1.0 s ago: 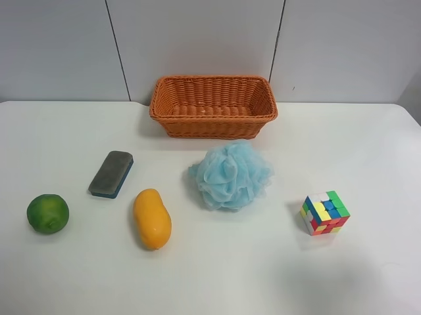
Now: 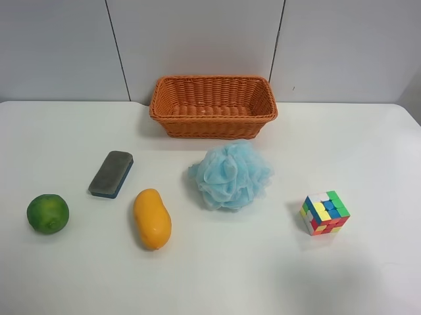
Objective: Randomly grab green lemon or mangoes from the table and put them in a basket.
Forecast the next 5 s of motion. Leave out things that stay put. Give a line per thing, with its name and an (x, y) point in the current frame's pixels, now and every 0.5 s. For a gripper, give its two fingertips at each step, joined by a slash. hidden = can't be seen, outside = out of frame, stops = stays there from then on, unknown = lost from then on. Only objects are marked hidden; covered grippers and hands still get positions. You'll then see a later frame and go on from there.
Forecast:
yellow mango: (152, 219) (152, 219) (152, 219) (153, 219) (155, 220) (157, 220) (156, 220) (156, 220) (165, 192) (179, 122) (194, 51)
black robot gripper: outside (4, 112)/(6, 98) (120, 137)/(123, 126) (125, 165)/(144, 153) (131, 192)/(165, 180) (137, 219)/(187, 207) (136, 226)/(188, 215) (139, 231)/(184, 223) (155, 202)/(180, 196) (182, 132)/(184, 126) (209, 62)/(188, 56)

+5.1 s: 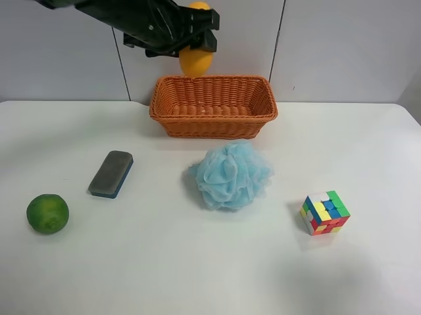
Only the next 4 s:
yellow mango: (197, 40) (215, 78) (216, 87) (219, 96) (223, 105) stops
black robot gripper: (213, 51)/(189, 45) (224, 93)/(206, 86) (224, 101)/(204, 91) (223, 94)/(197, 84) (220, 83)/(189, 73) outside outside outside outside

